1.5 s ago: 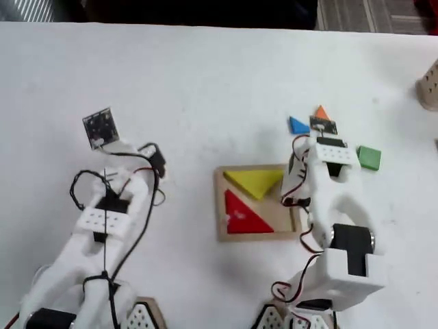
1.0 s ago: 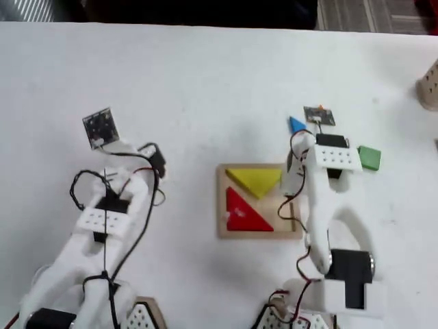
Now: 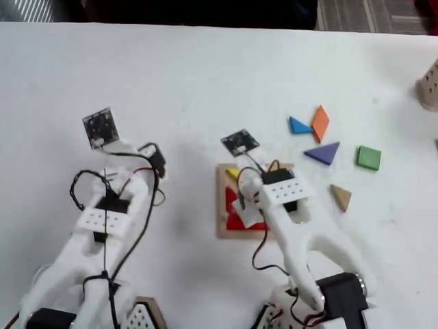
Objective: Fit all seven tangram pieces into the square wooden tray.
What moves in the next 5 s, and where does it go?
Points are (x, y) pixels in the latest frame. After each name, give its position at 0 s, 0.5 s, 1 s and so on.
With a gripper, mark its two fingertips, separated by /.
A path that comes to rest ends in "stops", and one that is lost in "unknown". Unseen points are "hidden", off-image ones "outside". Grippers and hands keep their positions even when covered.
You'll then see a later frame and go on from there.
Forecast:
square wooden tray: (259, 201) (259, 201) (259, 201) (259, 201) (259, 201) (259, 200) (257, 194) (256, 192) (253, 188) stops
large red triangle: (243, 215) (247, 214) (252, 212) (255, 210) (254, 209) (251, 205) (251, 201) (251, 200) (254, 198) stops
large yellow triangle: (257, 180) (257, 180) (257, 180) (257, 180) (257, 180) (256, 178) (253, 173) (251, 170) (247, 168) stops
left gripper: (166, 178)/(160, 182) (166, 178)/(160, 182) (166, 178)/(160, 182) (166, 178)/(160, 182) (166, 178)/(160, 182) (166, 178)/(160, 182) (166, 178)/(160, 182) (191, 195)/(184, 195) (203, 201)/(195, 200) stops
right gripper: (252, 223)/(267, 214) (264, 222)/(278, 213) (275, 221)/(290, 212) (284, 220)/(299, 213) (283, 224)/(298, 216) (282, 216)/(296, 209) (282, 207)/(296, 200) (283, 207)/(297, 200) (278, 195)/(292, 188) (275, 189)/(290, 183) (281, 203)/(297, 199)

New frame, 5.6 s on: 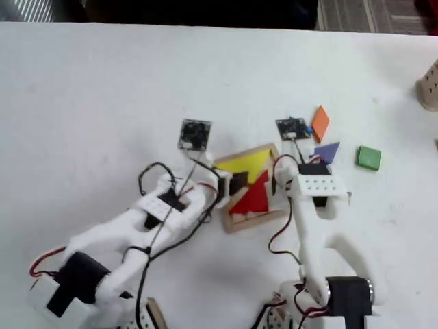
square wooden tray: (251, 188) (251, 188) (249, 190) (248, 193) (246, 195) (246, 195) (246, 195) (246, 195) (250, 189) (253, 183) (254, 182)
large red triangle: (255, 198) (255, 198) (254, 202) (252, 205) (250, 208) (250, 208) (250, 208) (250, 208) (251, 203) (251, 198) (251, 197)
large yellow triangle: (245, 167) (245, 167) (243, 169) (240, 172) (238, 175) (238, 175) (239, 174) (240, 173) (244, 167) (249, 162) (250, 160)
left gripper: (246, 177)/(213, 188) (183, 164)/(166, 172) (182, 164)/(164, 172) (180, 164)/(163, 172) (180, 164)/(163, 171) (183, 164)/(165, 172) (203, 184)/(186, 187) (227, 209)/(211, 206) (229, 198)/(213, 197) (232, 187)/(214, 187) (230, 177)/(212, 180)
right gripper: (279, 209)/(295, 206) (250, 204)/(267, 206) (252, 203)/(269, 204) (254, 203)/(271, 202) (256, 202)/(272, 201) (256, 204)/(272, 201) (262, 202)/(278, 200) (270, 199)/(285, 198) stops

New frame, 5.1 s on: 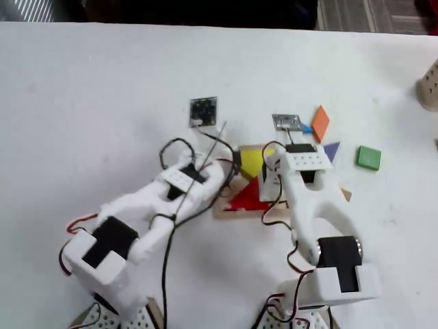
square wooden tray: (254, 182) (253, 182) (252, 182) (249, 186) (244, 199) (238, 209) (235, 214) stops
large red triangle: (251, 197) (250, 197) (249, 197) (248, 202) (243, 215) (234, 220) (223, 218) (222, 218) stops
large yellow triangle: (250, 160) (248, 161) (247, 162) (244, 166) (236, 179) (228, 190) stops
left gripper: (229, 175)/(211, 179) (192, 151)/(183, 157) (192, 151)/(183, 157) (192, 151)/(183, 157) (192, 151)/(183, 157) (192, 151)/(183, 157) (191, 151)/(182, 156) (186, 146)/(177, 151) (214, 182)/(206, 182) (230, 210)/(223, 207) (216, 208)/(209, 206)
right gripper: (270, 200)/(285, 200) (237, 190)/(252, 191) (241, 184)/(256, 185) (244, 185)/(259, 186) (245, 197)/(261, 196) (233, 208)/(249, 204) (222, 219)/(236, 213) (248, 207)/(263, 203) (289, 206)/(304, 206) (305, 211)/(319, 212) (300, 209)/(315, 210)

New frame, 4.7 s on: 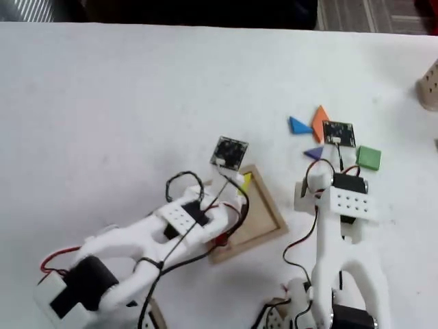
square wooden tray: (235, 214) (235, 214) (235, 214) (235, 214) (235, 214) (235, 214) (235, 214) (235, 214) (235, 214) (235, 214) (246, 208)
large red triangle: (220, 219) (218, 218) (216, 218) (215, 218) (214, 218) (214, 218) (214, 218) (214, 218) (214, 218) (214, 218) (223, 209)
large yellow triangle: (227, 193) (227, 193) (227, 193) (227, 193) (226, 193) (226, 193) (226, 193) (226, 193) (226, 193) (226, 193) (239, 186)
left gripper: (227, 212)/(220, 209) (209, 205)/(202, 203) (191, 198)/(184, 197) (179, 192)/(172, 193) (174, 188)/(167, 190) (170, 186)/(164, 188) (170, 186)/(164, 188) (170, 186)/(164, 188) (170, 186)/(164, 188) (170, 186)/(164, 188) (167, 184)/(160, 187)
right gripper: (305, 211)/(319, 212) (298, 208)/(312, 209) (291, 205)/(305, 205) (277, 206)/(292, 204) (254, 213)/(268, 209) (246, 215)/(259, 210) (258, 209)/(271, 205) (262, 207)/(275, 202) (263, 206)/(275, 200) (263, 205)/(275, 198) (276, 200)/(286, 198)

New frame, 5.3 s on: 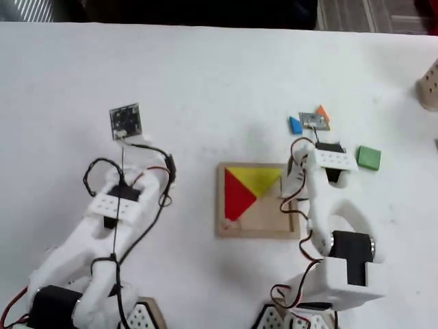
orange parallelogram: (320, 124) (320, 124) hidden (320, 124) hidden (324, 122) (331, 128) (320, 147) (304, 178) (290, 199) (286, 201)
right gripper: (292, 199)/(301, 199) (298, 182)/(311, 182) (307, 145)/(324, 147) (306, 128)/(328, 133) (307, 127)/(329, 132) (316, 124)/(332, 128) (325, 129)/(336, 132) (313, 147)/(325, 150) (297, 180)/(310, 182) (283, 201)/(297, 200) (283, 200)/(299, 200)

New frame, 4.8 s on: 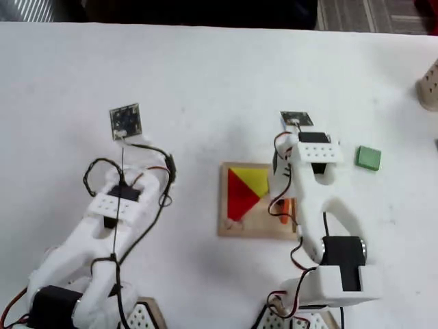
orange parallelogram: (286, 202) (285, 200) (282, 199) (276, 199) (271, 199) (270, 199) (269, 199) (269, 200) (269, 201) (270, 202) (260, 212)
left gripper: (167, 184)/(160, 187) (167, 184)/(160, 187) (167, 184)/(160, 187) (167, 184)/(160, 187) (168, 185)/(161, 187) (171, 187)/(165, 189) (175, 190)/(168, 191) stops
right gripper: (279, 202)/(294, 202) (289, 197)/(307, 198) (289, 194)/(309, 195) (273, 195)/(293, 194) (262, 197)/(281, 194) (268, 203)/(285, 200) (273, 208)/(289, 205) (275, 209)/(290, 206) (276, 208)/(291, 205) (277, 208)/(292, 205) (268, 216)/(282, 211)

